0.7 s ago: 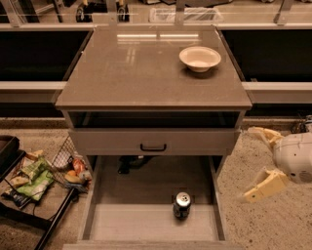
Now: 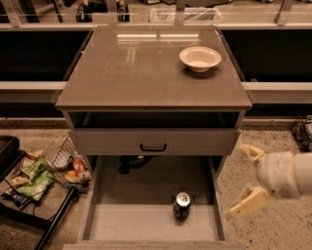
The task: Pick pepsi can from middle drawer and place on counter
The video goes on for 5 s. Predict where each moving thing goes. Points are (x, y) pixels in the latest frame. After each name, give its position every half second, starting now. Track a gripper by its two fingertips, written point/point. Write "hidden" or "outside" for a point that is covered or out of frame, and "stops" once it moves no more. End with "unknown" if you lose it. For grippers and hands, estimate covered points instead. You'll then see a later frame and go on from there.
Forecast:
blue pepsi can: (182, 205) (182, 205) (182, 205) (182, 205) (182, 205) (182, 205) (182, 205) (182, 207) (185, 204) (196, 193) (203, 154)
robot gripper: (227, 215)/(240, 147) (209, 225)/(221, 162) (191, 235)/(203, 177) (176, 238)/(189, 186) (176, 226)/(190, 177) (178, 217)/(193, 172) (176, 218)/(189, 178) (174, 217)/(183, 189) (176, 208)/(183, 190) (186, 194)/(194, 178) (194, 153)/(201, 138)

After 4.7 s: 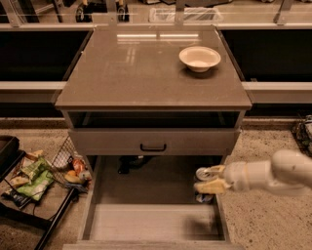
blue pepsi can: (204, 185) (203, 138) (202, 91) (184, 63) (134, 76) (101, 80) (102, 68) (111, 68) (119, 68) (124, 68) (125, 68)
robot gripper: (194, 186)/(201, 170) (194, 136)/(201, 122) (193, 86)/(202, 73) (175, 57)/(184, 45) (122, 71)/(130, 60) (86, 76)/(94, 66) (87, 64)/(96, 55) (96, 64)/(104, 55) (105, 65)/(113, 56) (111, 65)/(119, 56) (111, 66)/(119, 54)

